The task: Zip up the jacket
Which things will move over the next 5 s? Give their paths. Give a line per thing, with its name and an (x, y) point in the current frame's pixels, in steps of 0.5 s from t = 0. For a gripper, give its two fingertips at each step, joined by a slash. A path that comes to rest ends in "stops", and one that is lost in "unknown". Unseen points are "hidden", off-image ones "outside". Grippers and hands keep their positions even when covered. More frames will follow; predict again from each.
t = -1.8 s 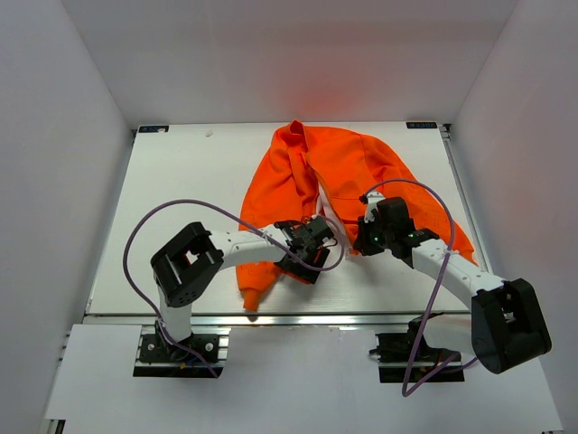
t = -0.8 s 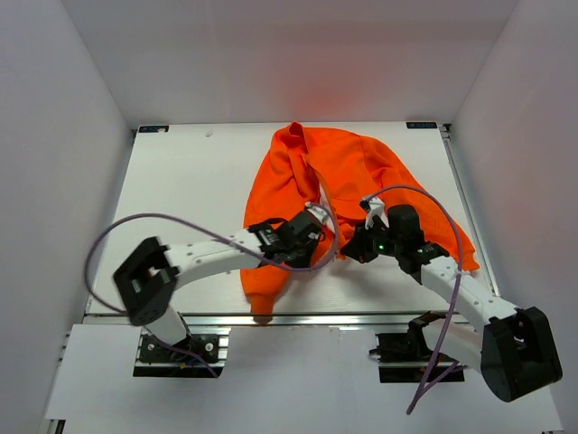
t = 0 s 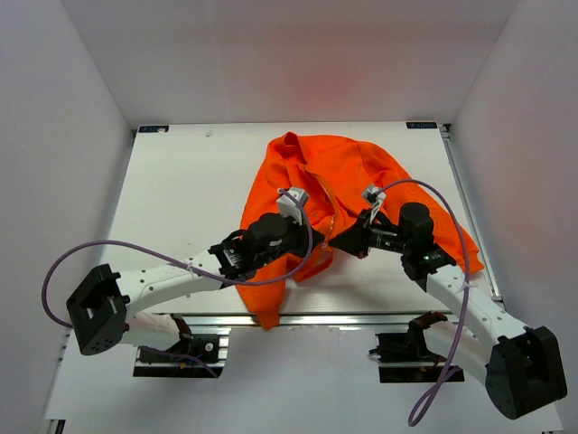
robot's left gripper: (323, 236)/(323, 236) (321, 237)/(321, 237) (321, 236)/(321, 236) (322, 238)/(322, 238) (323, 238)/(323, 238) (326, 238)/(326, 238) (329, 246)/(329, 246) (327, 248)/(327, 248) (327, 250)/(327, 250) (331, 253)/(331, 253) (339, 237)/(339, 237)
robot's right gripper: (328, 241)/(328, 241) (330, 243)/(330, 243) (332, 240)/(332, 240) (332, 241)/(332, 241) (334, 237)/(334, 237) (334, 236)/(334, 236) (338, 237)/(338, 237) (338, 236)/(338, 236) (337, 239)/(337, 239) (338, 246)/(346, 243) (345, 238)/(366, 230)

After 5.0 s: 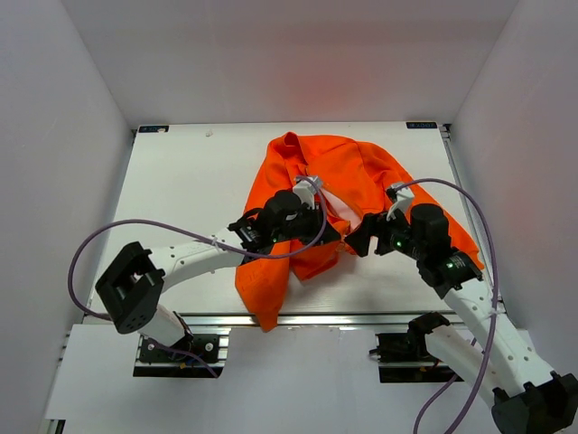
robot's left gripper: (340, 236)/(340, 236) (338, 223)/(338, 223) (332, 216)/(332, 216) (328, 238)/(328, 238) (325, 245)/(325, 245) (327, 249)/(327, 249) (329, 249)/(329, 249) stops
robot's right gripper: (346, 238)/(368, 231) (338, 242)/(362, 226) (325, 238)/(347, 218) (332, 258)/(355, 254) (324, 260)/(339, 263) (326, 254)/(336, 257) (332, 256)/(332, 256) (338, 254)/(338, 254) (339, 258)/(339, 258) (337, 255)/(337, 255) (341, 250)/(341, 250)

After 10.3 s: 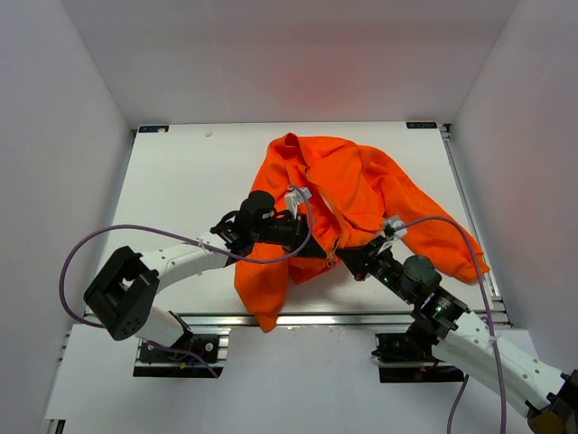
robot's left gripper: (326, 256)/(326, 256) (321, 265)/(321, 265) (320, 254)/(320, 254) (321, 259)/(321, 259) (332, 252)/(332, 252) (334, 243)/(334, 243) (323, 218)/(323, 218) (320, 213)/(320, 213) stops
robot's right gripper: (337, 249)/(337, 249) (330, 257)/(330, 257) (334, 240)/(334, 240) (335, 243)/(335, 243) (336, 243)/(348, 239) (335, 250)/(359, 234) (323, 223)/(346, 196) (310, 243)/(324, 220) (311, 237)/(326, 222) (309, 235)/(323, 223) (315, 228)/(316, 227)

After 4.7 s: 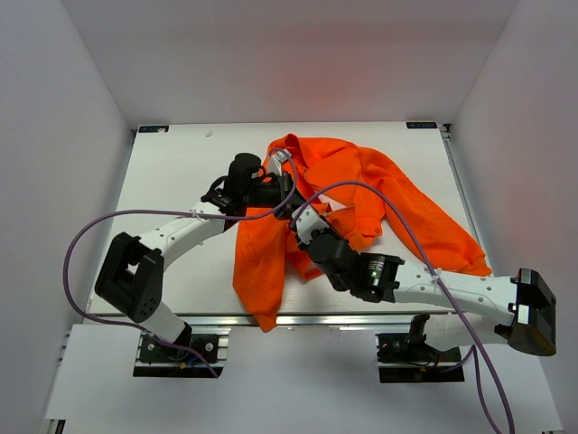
robot's left gripper: (317, 214)/(317, 214) (316, 215)/(316, 215) (316, 216)/(316, 216) (315, 214)/(315, 214) (314, 214)/(314, 214) (312, 219)/(312, 219) (309, 227)/(309, 227) (309, 228)/(309, 228) (309, 228)/(309, 228) (309, 228)/(309, 228) (295, 253)/(295, 253)
robot's right gripper: (314, 231)/(322, 225) (316, 225)/(316, 225) (308, 233)/(317, 224) (308, 226)/(319, 220) (314, 220)/(314, 220) (323, 218)/(323, 218) (318, 225)/(318, 225) (320, 226)/(320, 226) (318, 233)/(320, 232) (322, 229)/(322, 229) (333, 220)/(333, 220)

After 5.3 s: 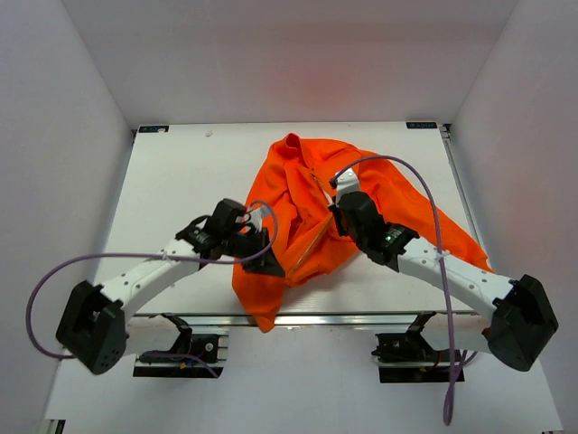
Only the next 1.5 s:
robot's left gripper: (283, 275)/(283, 275) (269, 302)/(269, 302) (269, 286)/(269, 286) (263, 280)/(286, 276)
robot's right gripper: (341, 212)/(341, 212) (348, 153)/(348, 153) (328, 142)/(328, 142) (351, 123)/(376, 120)

